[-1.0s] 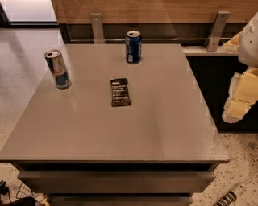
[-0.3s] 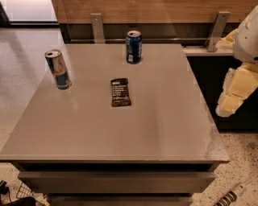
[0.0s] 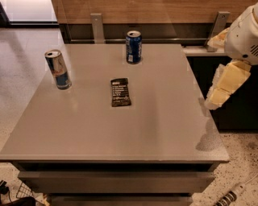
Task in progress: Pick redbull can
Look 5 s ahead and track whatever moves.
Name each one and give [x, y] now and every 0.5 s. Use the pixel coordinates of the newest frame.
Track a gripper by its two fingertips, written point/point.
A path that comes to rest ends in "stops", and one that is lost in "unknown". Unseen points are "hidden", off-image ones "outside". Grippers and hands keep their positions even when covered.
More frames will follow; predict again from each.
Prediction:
robot gripper: [208, 106]/[208, 43] [182, 104]/[189, 49] [159, 102]/[172, 54] [141, 102]/[159, 56] [136, 102]/[155, 56] [129, 101]/[148, 57] [114, 99]/[135, 58] [100, 98]/[122, 59] [86, 94]/[108, 57] [71, 90]/[93, 54] [58, 88]/[80, 53]

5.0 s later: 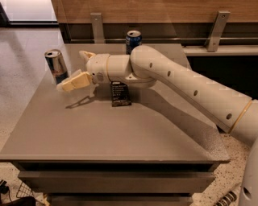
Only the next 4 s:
Red Bull can: [58, 70] [58, 70] [58, 70] [58, 70] [56, 71] [54, 72] [54, 71] [52, 67] [50, 57]
robot gripper: [58, 88]/[80, 53] [50, 87]/[73, 52] [43, 85]/[67, 51] [42, 80]/[60, 55] [42, 75]/[56, 59] [42, 73]/[54, 60] [42, 72]/[53, 59] [41, 68]/[52, 54] [38, 58]/[50, 43]

